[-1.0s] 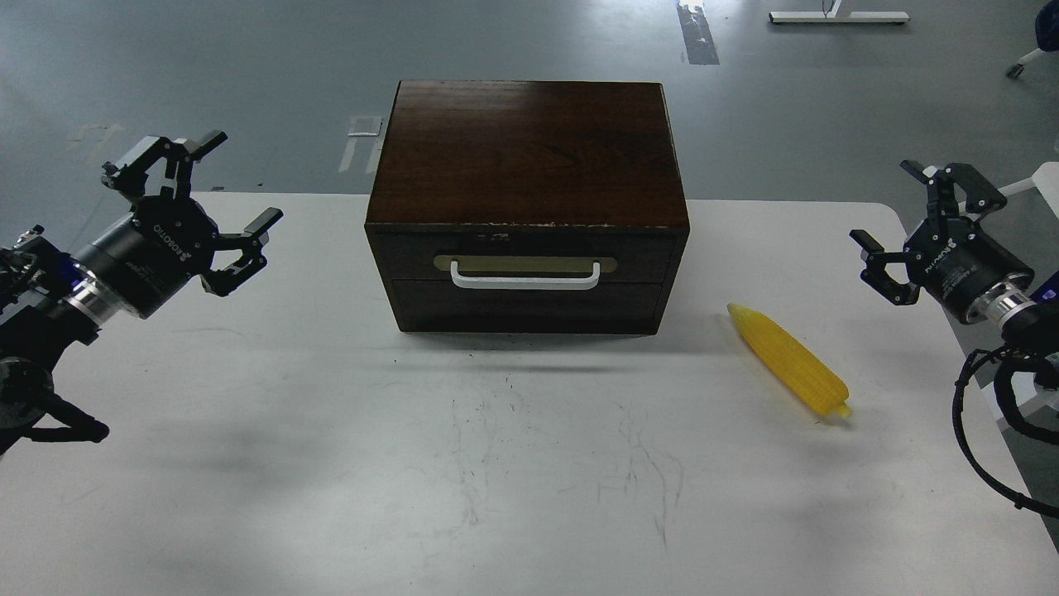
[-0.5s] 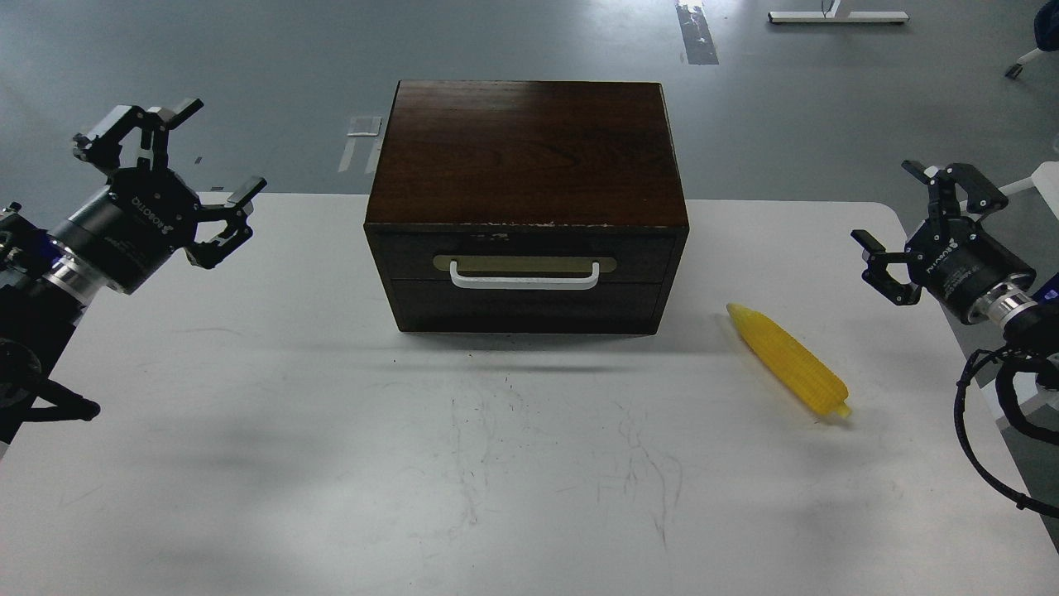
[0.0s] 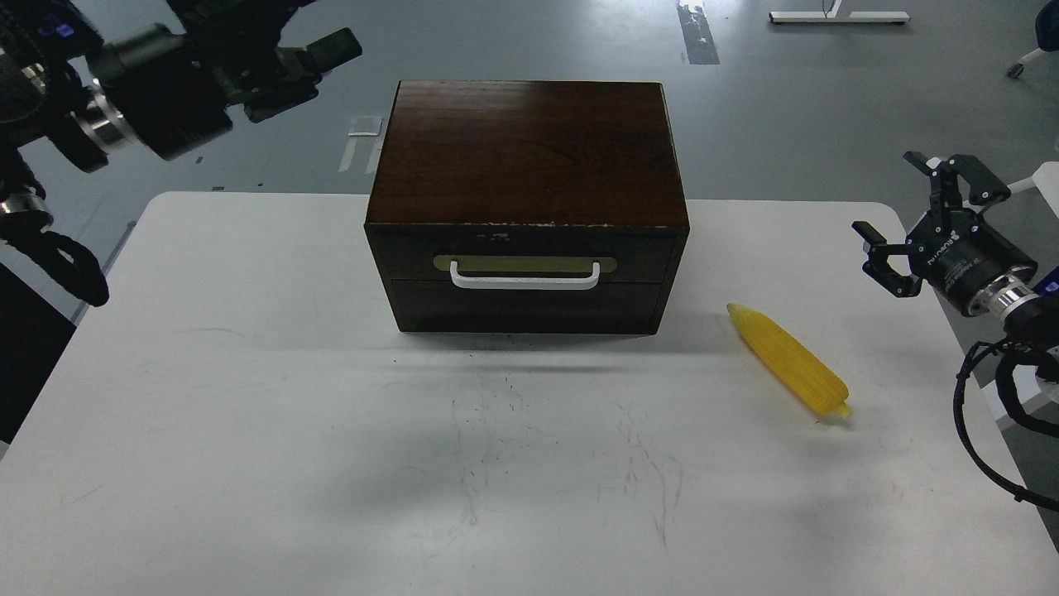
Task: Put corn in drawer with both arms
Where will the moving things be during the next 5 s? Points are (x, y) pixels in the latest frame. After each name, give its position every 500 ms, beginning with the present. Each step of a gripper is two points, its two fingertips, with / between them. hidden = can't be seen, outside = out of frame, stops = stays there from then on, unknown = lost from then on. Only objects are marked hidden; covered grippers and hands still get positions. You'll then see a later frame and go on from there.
dark wooden drawer with white handle: (526, 258) (526, 258) (526, 258) (526, 258) (526, 258) (526, 263) (526, 278) (526, 301) stops
robot's left gripper: outside/(379, 25) (665, 267)/(633, 191) (589, 322)/(577, 246) (555, 329)/(544, 258) (543, 342)/(533, 271) (541, 358)/(533, 288) (560, 403)/(559, 328) (561, 442)/(566, 361) (583, 404)/(586, 320) (619, 190)/(579, 188) (310, 7)/(363, 98)
robot's right gripper: (916, 157)/(865, 220) (923, 153)/(871, 216) (926, 150)/(873, 213) (927, 149)/(874, 213) (927, 151)/(874, 214) (928, 152)/(875, 216) (931, 154)/(878, 217) (931, 154)/(878, 217) (932, 154)/(879, 217) (947, 152)/(893, 216) (931, 164)/(884, 229)

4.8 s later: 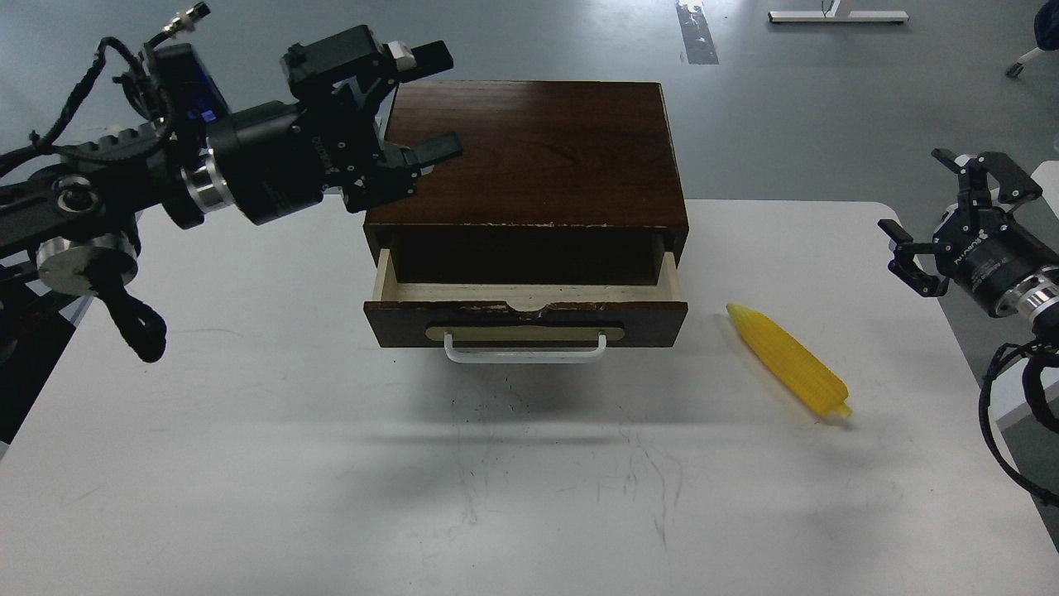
yellow corn cob: (791, 361) (791, 361) (791, 361) (791, 361) (791, 361) (792, 280) (657, 133) (533, 176) (481, 247) (489, 260) (479, 267)
robot's left gripper: (439, 40)/(456, 125) (281, 85)/(332, 162) (268, 97)/(321, 169) (261, 90)/(316, 163) (261, 89)/(316, 162) (261, 88)/(316, 162) (268, 84)/(323, 157) (254, 77)/(309, 152) (247, 75)/(302, 150) stops
robot's right gripper: (945, 155)/(892, 219) (908, 171)/(886, 236) (825, 246)/(862, 273) (775, 341)/(824, 333) (768, 370)/(796, 363) (785, 335)/(785, 335) (682, 112)/(682, 112) (498, 195)/(498, 195) (503, 266)/(505, 245) (502, 282)/(509, 229) (471, 182)/(503, 110)

